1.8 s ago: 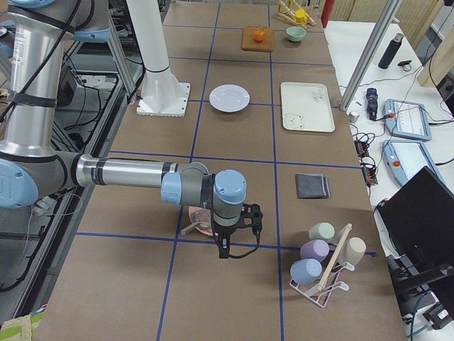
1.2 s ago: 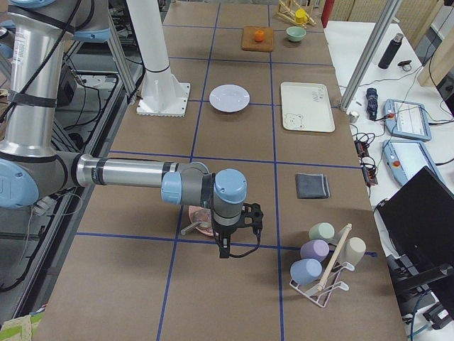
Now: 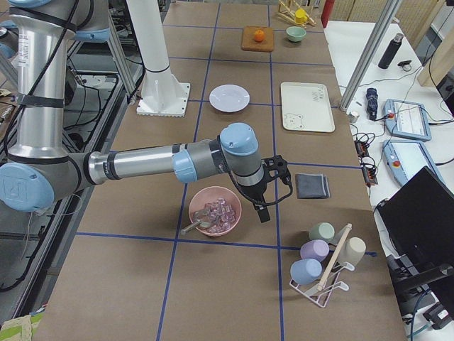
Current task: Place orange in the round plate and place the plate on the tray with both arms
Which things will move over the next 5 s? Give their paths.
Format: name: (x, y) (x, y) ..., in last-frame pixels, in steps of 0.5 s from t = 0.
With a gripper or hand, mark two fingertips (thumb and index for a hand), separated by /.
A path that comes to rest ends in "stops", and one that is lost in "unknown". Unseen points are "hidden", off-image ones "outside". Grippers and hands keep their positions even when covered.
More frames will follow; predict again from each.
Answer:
orange: (259, 36) (259, 36) (259, 36) (259, 36) (259, 36) (259, 36) (260, 35) (261, 34) (262, 33) (255, 49) (248, 64)
robot's left gripper: outside outside (267, 1)/(264, 7) (261, 17)/(259, 23) (260, 27)/(258, 34) (261, 32)/(259, 39) (260, 35)/(257, 42) (259, 38)/(257, 43) (263, 36)/(261, 41) (268, 40)/(267, 45) (254, 66)/(254, 72)
robot's right gripper: (255, 197)/(264, 220) (260, 192)/(270, 214) (267, 159)/(269, 181) (258, 147)/(257, 164) (255, 145)/(253, 163) (255, 145)/(254, 162) (255, 146)/(254, 163) (254, 146)/(254, 163) (254, 142)/(254, 159) (250, 122)/(253, 139) (247, 104)/(246, 122)

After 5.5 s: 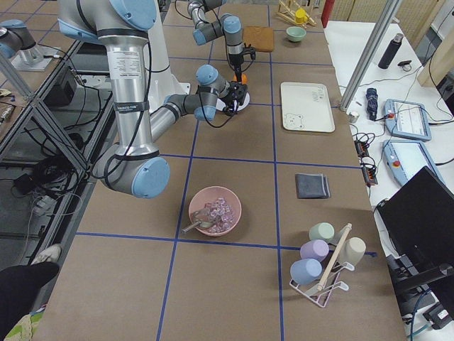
orange: (241, 79) (238, 88) (235, 94) stops
bystander's hand: outside outside (36, 210)/(39, 219) (67, 174)/(67, 183) (71, 176)/(74, 183) (52, 209)/(60, 215) outside outside outside outside outside
robot's left gripper: (240, 81)/(240, 87) (235, 90)/(235, 97) (234, 95)/(235, 103) (234, 88)/(235, 96) (254, 59)/(253, 67) (280, 16)/(275, 24) outside outside outside outside outside
robot's right gripper: (242, 97)/(237, 114) (232, 94)/(226, 111) (225, 98)/(221, 114) (224, 99)/(220, 115) (222, 104)/(216, 119) (221, 104)/(213, 119) (221, 98)/(212, 112) (216, 98)/(208, 112) (216, 98)/(208, 112) (219, 94)/(211, 108) (225, 96)/(217, 109)

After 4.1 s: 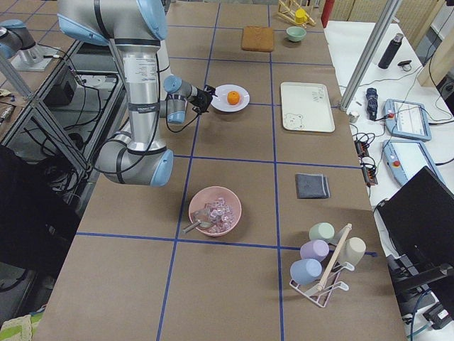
orange: (233, 97) (234, 97) (235, 96) (236, 96) (238, 95) (240, 95) (242, 93) (244, 90) (249, 84) (270, 84) (293, 87)
white round plate: (229, 98) (230, 98) (231, 97) (233, 97) (234, 96) (235, 94) (237, 92) (239, 89) (244, 82) (265, 81) (288, 84)
robot's right gripper: (216, 97)/(208, 111) (220, 94)/(212, 108) (226, 96)/(218, 109) (228, 98)/(221, 109) (228, 101)/(223, 109) (227, 103)/(225, 106) (229, 98)/(227, 100) (231, 92)/(231, 93) (235, 87)/(234, 88) (252, 85)/(251, 86) (281, 85)/(280, 86)

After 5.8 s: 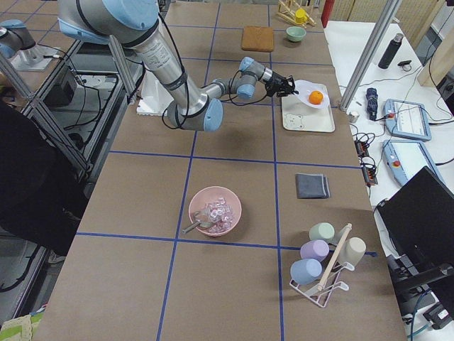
robot's right gripper: (298, 95)/(297, 96) (299, 99)/(298, 100) (300, 95)/(298, 97) (296, 87)/(288, 98) (290, 81)/(280, 95) (287, 81)/(278, 94) (285, 99)/(281, 113) (284, 128)/(286, 144) (268, 175)/(274, 194) (237, 207)/(244, 231) (225, 222)/(230, 248)

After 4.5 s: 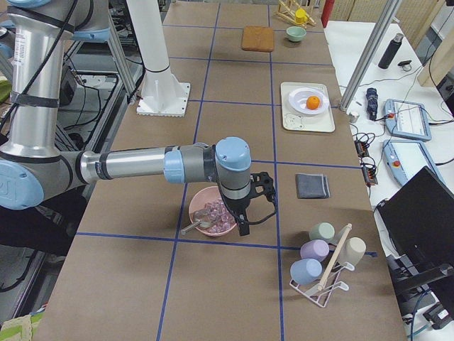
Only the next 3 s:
robot's right gripper: (236, 208)/(243, 232) (225, 223)/(230, 249) (222, 233)/(225, 259) (222, 234)/(225, 260) (224, 230)/(228, 255) stops

